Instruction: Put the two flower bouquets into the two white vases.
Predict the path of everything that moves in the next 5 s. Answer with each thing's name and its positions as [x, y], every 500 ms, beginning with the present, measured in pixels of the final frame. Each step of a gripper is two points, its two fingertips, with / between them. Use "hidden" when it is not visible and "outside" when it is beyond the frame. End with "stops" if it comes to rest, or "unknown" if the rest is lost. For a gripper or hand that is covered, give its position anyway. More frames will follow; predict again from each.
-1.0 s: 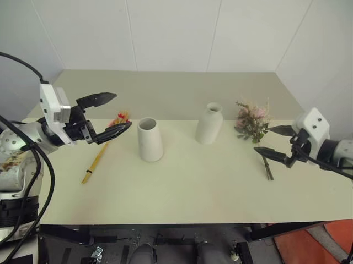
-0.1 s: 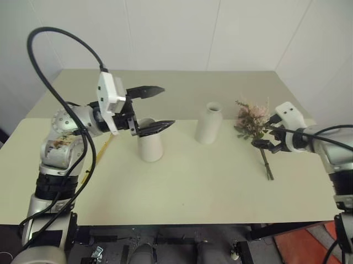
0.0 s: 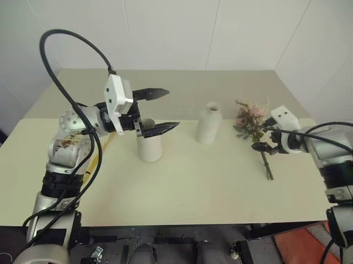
pink rose bouquet: [255, 130] [253, 130] [277, 63] [289, 14] [266, 22] [250, 28] [238, 38] [224, 49] [214, 63] [206, 72] [207, 73]
yellow wheat bouquet with red flowers: [106, 143] [104, 144] [101, 145] [100, 146] [100, 146] [100, 146] [100, 146] [100, 146] [100, 146] [101, 146] [105, 144]
left gripper: [169, 92]/[180, 123] [168, 101]/[176, 131] [163, 102]/[172, 132] [155, 100]/[165, 130] [136, 101]/[149, 128] [134, 98]/[147, 126] [133, 97]/[148, 125] [132, 96]/[147, 124] [129, 95]/[144, 123] [108, 104]/[128, 127] [88, 125]/[109, 138]
right gripper: [261, 128]/[251, 146] [257, 134]/[252, 143] [274, 79]/[269, 82] [280, 37]/[276, 36] [252, 45]/[248, 44] [235, 56]/[231, 55] [225, 67]/[221, 67] [217, 77]/[213, 77] [218, 92]/[206, 94] [227, 109]/[208, 122] [231, 123]/[218, 144]

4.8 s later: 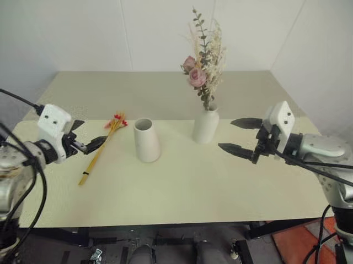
pink rose bouquet: [206, 73] [209, 73] [211, 72] stops
yellow wheat bouquet with red flowers: [104, 145] [106, 144] [108, 144] [98, 107] [80, 31] [95, 25] [118, 48] [141, 70] [159, 88] stops
left gripper: [85, 122]/[109, 136] [92, 130]/[109, 140] [99, 139]/[109, 144] [97, 114]/[102, 115] [87, 47]/[91, 46] [103, 32]/[105, 33] [119, 52]/[123, 54] [136, 71]/[141, 76] [146, 86]/[153, 97] [120, 99]/[131, 115] [103, 106]/[117, 126]
right gripper: [231, 123]/[218, 145] [231, 122]/[217, 144] [231, 122]/[217, 144] [231, 121]/[216, 142] [232, 120]/[217, 141] [239, 125]/[221, 144] [239, 126]/[222, 146] [239, 126]/[222, 147] [239, 127]/[223, 148] [248, 129]/[234, 151] [261, 131]/[246, 152]

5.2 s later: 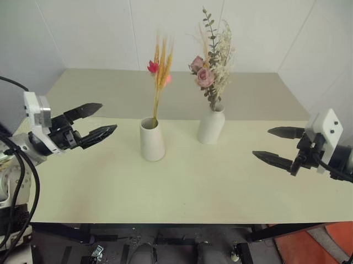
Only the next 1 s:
left gripper: [103, 104]/[117, 125] [99, 98]/[114, 118] [78, 104]/[97, 125]
right gripper: [268, 131]/[252, 152] [269, 133]/[254, 155] [252, 146]/[242, 166]

